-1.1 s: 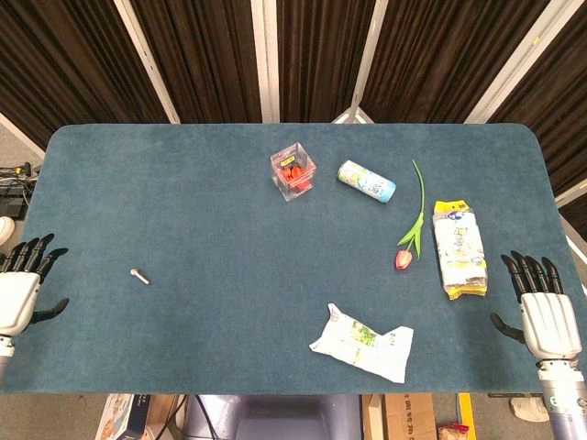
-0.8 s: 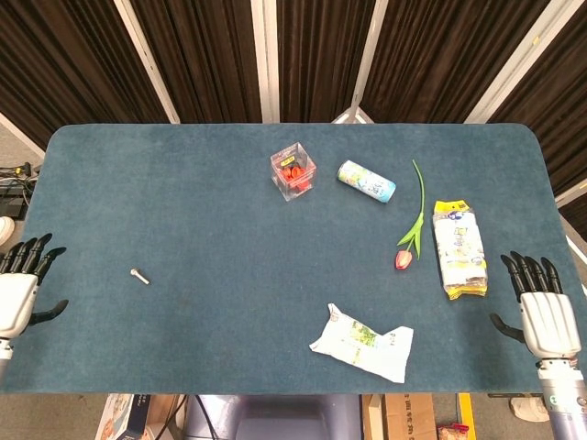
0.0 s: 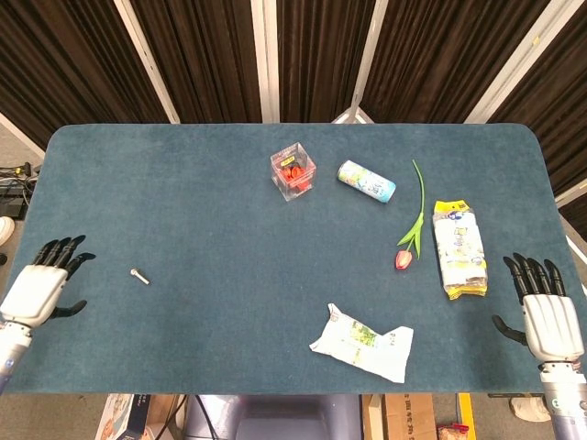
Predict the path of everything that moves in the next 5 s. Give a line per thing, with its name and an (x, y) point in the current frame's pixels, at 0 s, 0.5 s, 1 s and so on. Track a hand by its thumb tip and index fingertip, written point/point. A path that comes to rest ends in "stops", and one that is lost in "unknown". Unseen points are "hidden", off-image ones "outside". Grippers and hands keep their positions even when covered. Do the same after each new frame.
left robot hand: (86, 302)/(94, 256) (105, 290)/(126, 256) (128, 288)/(142, 269) (138, 287)/(150, 272) (143, 288)/(151, 276) (143, 287)/(150, 278) (144, 285)/(150, 279) (145, 284)/(150, 279) (145, 285)/(150, 279) (145, 283)/(150, 278) (147, 280)/(150, 275)

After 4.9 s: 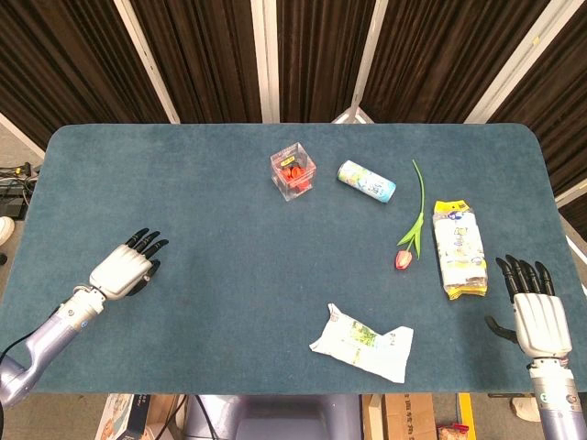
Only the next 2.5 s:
left robot hand: (147, 280)/(150, 275) (148, 279)/(150, 273) (147, 279)/(149, 273) (145, 280)/(147, 273) (144, 280)/(153, 264) (125, 281)/(139, 248)

